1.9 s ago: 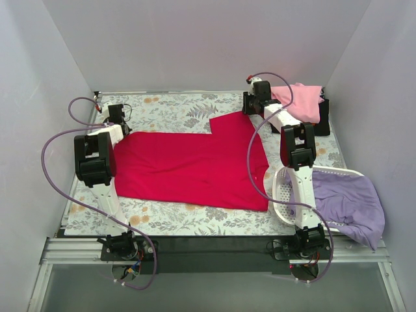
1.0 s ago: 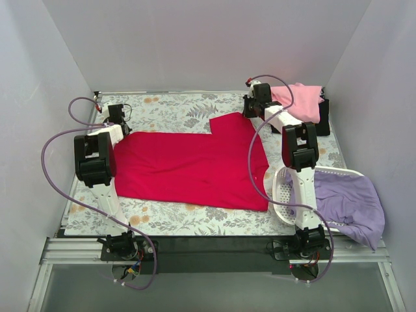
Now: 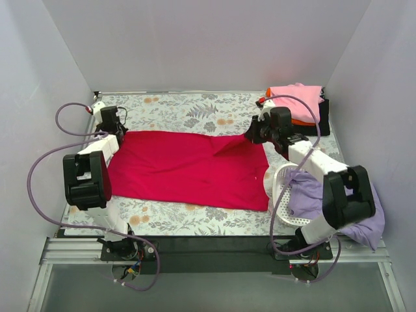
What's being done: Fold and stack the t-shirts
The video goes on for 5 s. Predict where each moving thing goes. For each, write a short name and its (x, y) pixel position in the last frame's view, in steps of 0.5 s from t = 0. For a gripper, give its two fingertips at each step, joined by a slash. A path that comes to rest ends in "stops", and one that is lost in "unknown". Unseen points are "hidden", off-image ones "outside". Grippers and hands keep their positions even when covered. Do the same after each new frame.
red t-shirt: (190, 169) (189, 174) (188, 178) (188, 180) (188, 181) (188, 181) (188, 181) (188, 181) (188, 181) (188, 180) (189, 177)
robot's left gripper: (116, 132)/(118, 130) (112, 146)/(113, 145) (105, 152)/(107, 150) (102, 162)/(103, 160) (99, 164)/(100, 162) (90, 170)/(96, 163) (116, 154)/(122, 148) (150, 150)/(157, 146) (153, 152)/(160, 148) stops
robot's right gripper: (245, 134)/(246, 134) (253, 153)/(255, 152) (259, 162)/(261, 161) (261, 175)/(263, 174) (261, 182)/(263, 181) (256, 191)/(268, 187) (248, 181)/(260, 177) (247, 163)/(260, 160) (256, 161)/(268, 159) (261, 162)/(262, 161) (262, 157)/(264, 157)

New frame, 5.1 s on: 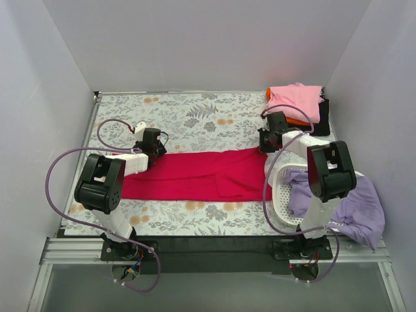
red t-shirt: (189, 176) (192, 165) (193, 162) (193, 162) (194, 161) (198, 156) (205, 162) (205, 162) (205, 163) (206, 161) (207, 158)
robot's left gripper: (153, 152)/(160, 148) (151, 149)/(158, 145) (149, 153)/(156, 149) (153, 164)/(160, 160) (157, 167)/(164, 163) (179, 172)/(186, 169) (190, 177)/(197, 174) (185, 179)/(192, 177) (183, 194)/(190, 193) (191, 200)/(198, 197) (208, 198)/(214, 196)
robot's right gripper: (260, 151)/(262, 151) (248, 122)/(250, 122) (238, 112)/(250, 111) (237, 142)/(249, 140) (231, 141)/(244, 139) (217, 119)/(229, 117) (218, 121)/(230, 119) (214, 128)/(227, 124) (216, 141)/(229, 138) (207, 129)/(219, 125) (207, 127)/(219, 123)

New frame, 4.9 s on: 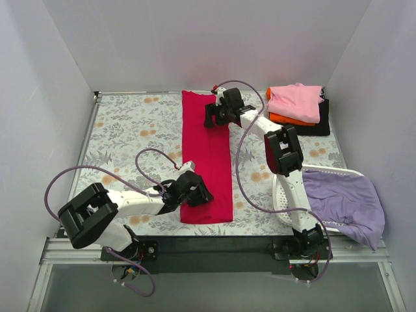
robot's left gripper: (207, 199)/(213, 197) (209, 174)/(217, 173) (167, 164)/(175, 161) (168, 165)/(176, 162) (168, 166)/(176, 163) (168, 166)/(175, 163) (168, 166)/(175, 164) (167, 170)/(175, 168) (174, 182)/(181, 179) (183, 204)/(189, 201) (189, 218)/(195, 215)
robot's right gripper: (205, 125)/(217, 122) (223, 132)/(237, 127) (211, 189)/(223, 181) (206, 209)/(217, 201) (207, 214)/(215, 207) (208, 216)/(212, 212) (211, 216)/(213, 214) (218, 217)/(220, 216) (219, 210)/(233, 201) (232, 216)/(247, 210) (229, 219)/(240, 215)

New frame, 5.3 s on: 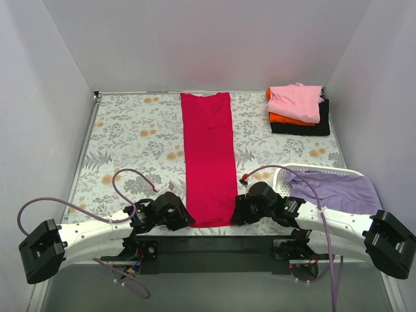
red t-shirt: (209, 161) (210, 162) (212, 169) (214, 173) (213, 166) (212, 157) (211, 150) (211, 147) stops
robot's left gripper: (189, 224)/(195, 221) (191, 224)/(192, 223) (195, 235)/(197, 234) (196, 239)/(198, 239) (197, 213)/(199, 213) (192, 182)/(194, 181) (190, 158)/(192, 158) (192, 147)/(194, 146) (190, 146)/(195, 145) (181, 138)/(188, 136) (184, 175)/(190, 173)
robot's right gripper: (230, 220)/(238, 218) (234, 219)/(236, 218) (239, 230)/(241, 230) (240, 238)/(241, 237) (236, 211)/(238, 210) (230, 183)/(232, 183) (228, 161)/(230, 160) (230, 148)/(232, 147) (228, 147)/(234, 145) (232, 144)/(244, 139) (217, 171)/(227, 165)

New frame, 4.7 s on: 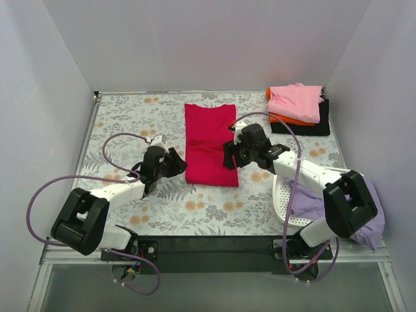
red t-shirt: (211, 146) (211, 146) (211, 146) (211, 146) (211, 146) (210, 148) (209, 166) (211, 185) (210, 189) (211, 198) (211, 195)
robot's left gripper: (180, 166)/(187, 164) (186, 178)/(192, 176) (184, 182)/(190, 180) (188, 179)/(192, 178) (188, 179)/(191, 178) (190, 183)/(191, 183) (191, 205)/(193, 205) (196, 229)/(198, 229) (198, 225)/(200, 225) (194, 235)/(196, 235) (196, 208)/(198, 208)
robot's right gripper: (223, 164)/(234, 158) (220, 179)/(230, 173) (221, 182)/(231, 177) (224, 185)/(236, 180) (228, 187)/(239, 183) (233, 186)/(235, 186) (240, 202)/(242, 201) (243, 223)/(245, 222) (236, 224)/(237, 223) (240, 235)/(240, 234) (232, 205)/(233, 204)

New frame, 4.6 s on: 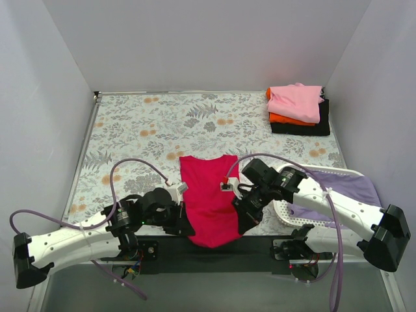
red t-shirt: (211, 200) (211, 194) (210, 188) (210, 182) (210, 178) (210, 175) (209, 171) stops
robot's left gripper: (194, 233)/(196, 234) (197, 204)/(198, 204) (192, 181)/(194, 181) (189, 171)/(191, 171) (190, 165)/(192, 164) (189, 161)/(190, 160) (176, 132)/(185, 129) (191, 154)/(201, 153) (186, 170)/(196, 168) (190, 167)/(199, 165) (190, 168)/(199, 166)
robot's right gripper: (238, 233)/(238, 232) (231, 199)/(232, 198) (225, 176)/(227, 175) (226, 164)/(228, 163) (227, 160)/(228, 159) (227, 156)/(228, 155) (230, 135)/(243, 130) (237, 154)/(255, 150) (236, 165)/(251, 164) (230, 171)/(244, 171) (216, 175)/(229, 174)

